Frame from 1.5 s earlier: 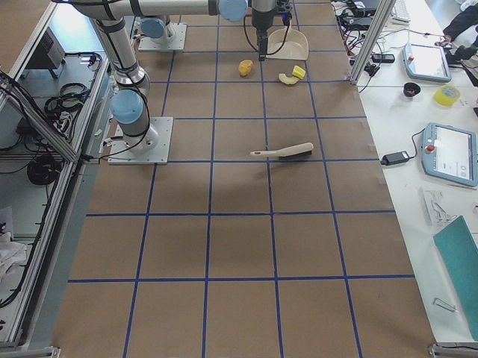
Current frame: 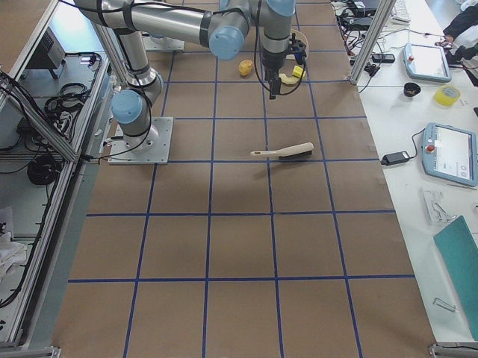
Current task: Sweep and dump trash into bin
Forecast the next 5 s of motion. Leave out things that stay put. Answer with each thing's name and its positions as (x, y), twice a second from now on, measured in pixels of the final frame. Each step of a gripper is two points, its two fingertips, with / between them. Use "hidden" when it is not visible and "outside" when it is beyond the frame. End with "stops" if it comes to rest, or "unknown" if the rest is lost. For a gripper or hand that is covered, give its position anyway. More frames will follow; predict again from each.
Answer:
beige hand brush with black bristles: (286, 151) (286, 151) (286, 151) (286, 151) (286, 151) (286, 151) (287, 148) (289, 141) (291, 125) (292, 106) (293, 88)
beige dustpan: (288, 42) (288, 42) (288, 42) (288, 42) (290, 42) (292, 42) (292, 44) (290, 48) (290, 51) (291, 52) (291, 54)
robot's left gripper: outside (268, 0)/(284, 2) (280, 11)/(296, 11) (283, 16)/(298, 15) (282, 20)/(297, 19) (287, 23)/(294, 22) (289, 22)/(295, 22) (290, 24)/(296, 24) (290, 30)/(296, 30) stops
robot's right gripper: (268, 81)/(272, 98) (273, 108)/(280, 126) (272, 129)/(280, 147) (262, 144)/(270, 161) (257, 145)/(263, 159) (255, 147)/(261, 160) (255, 153)/(258, 159) (260, 144)/(261, 149) (261, 115)/(262, 120) (262, 95)/(262, 99) (267, 82)/(267, 86)

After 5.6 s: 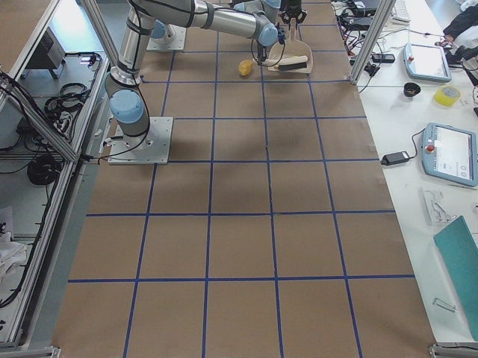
beige hand brush with black bristles: (286, 63) (284, 57) (280, 54) (271, 59) (262, 64) (253, 68) (245, 71) (243, 69) (246, 63) (253, 61) (260, 58)
beige dustpan: (290, 54) (290, 54) (286, 54) (276, 51) (265, 48) (261, 49) stops
orange potato-like lump: (246, 68) (246, 68) (246, 68) (246, 68) (246, 68) (246, 67) (246, 67) (248, 63) (250, 58) (246, 57) (242, 57)
yellow sponge piece: hidden hidden (294, 58) (283, 55) (272, 53) (269, 53) stops
pale curved peel: hidden hidden (287, 61) (274, 57) (262, 54) (259, 54) stops
robot's left gripper: (290, 30)/(296, 30) (290, 30)/(296, 30) (290, 27)/(296, 27) (279, 23)/(285, 24) (267, 25)/(273, 25) (260, 29)/(265, 30) stops
robot's right gripper: (259, 62)/(260, 66) (257, 48)/(258, 52) (250, 41)/(250, 45) (242, 35)/(243, 39) (237, 49)/(237, 53) (224, 55)/(222, 58) (226, 53)/(223, 55) (221, 50)/(218, 53) (224, 49)/(221, 51) (235, 42)/(233, 45) (238, 44)/(236, 47)

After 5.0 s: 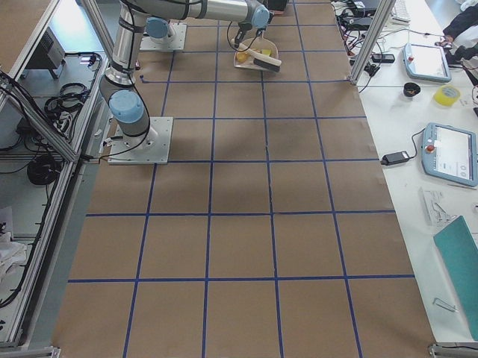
beige hand brush with black bristles: (261, 58) (273, 62) (286, 68) (292, 103) (299, 135) (297, 147) (296, 152) (295, 153) (294, 153) stops
orange potato-like lump: (241, 57) (244, 49) (246, 42) hidden hidden hidden hidden hidden hidden hidden hidden
pale curved peel: (256, 55) (258, 50) (259, 45) hidden hidden hidden hidden hidden hidden hidden hidden
robot's left gripper: (259, 30)/(265, 30) (260, 27)/(266, 28) (270, 12)/(275, 12) outside outside outside outside outside outside outside outside
robot's right gripper: (238, 45)/(236, 48) (250, 50)/(249, 54) (269, 76)/(269, 80) (273, 101)/(273, 106) (269, 130)/(269, 135) (267, 144)/(268, 149) (266, 150)/(267, 155) (265, 149)/(265, 154) (264, 149)/(265, 154) (264, 144)/(265, 157) (265, 133)/(267, 149)

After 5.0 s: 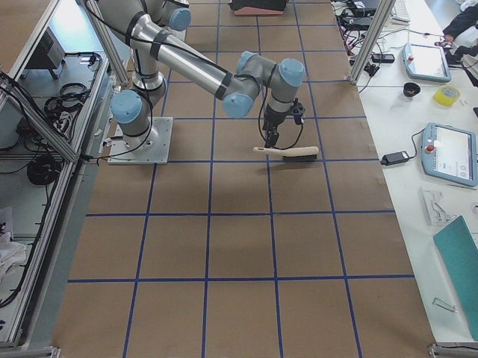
beige dustpan: hidden hidden hidden hidden hidden hidden (280, 5) (286, 17) (289, 26) (292, 35) (293, 41)
robot's left gripper: outside outside outside outside outside outside outside outside (287, 10)/(293, 9) (288, 21)/(294, 20) (288, 21)/(293, 21)
robot's right gripper: (265, 131)/(267, 147) (263, 98)/(265, 116) (264, 53)/(265, 69) (262, 36)/(263, 50) (263, 41)/(264, 55) (266, 37)/(268, 52) (264, 32)/(269, 48) (259, 33)/(263, 48) stops

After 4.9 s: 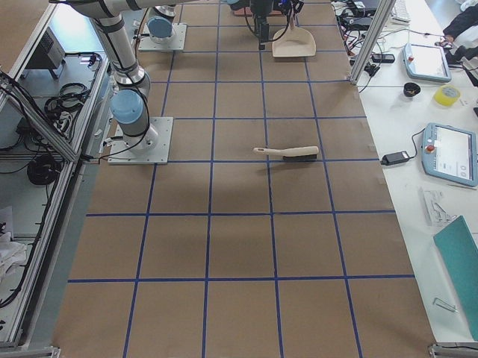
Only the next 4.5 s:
beige dustpan: (294, 41) (290, 42) (288, 42) (287, 42) (286, 42) stops
robot's left gripper: (288, 22)/(293, 21) (286, 21)/(292, 21) (285, 23)/(290, 23) (285, 22)/(290, 22) (283, 22)/(288, 22) (281, 19)/(286, 19) (281, 17)/(289, 17) (286, 6)/(299, 9) outside/(292, 3) outside/(283, 2)

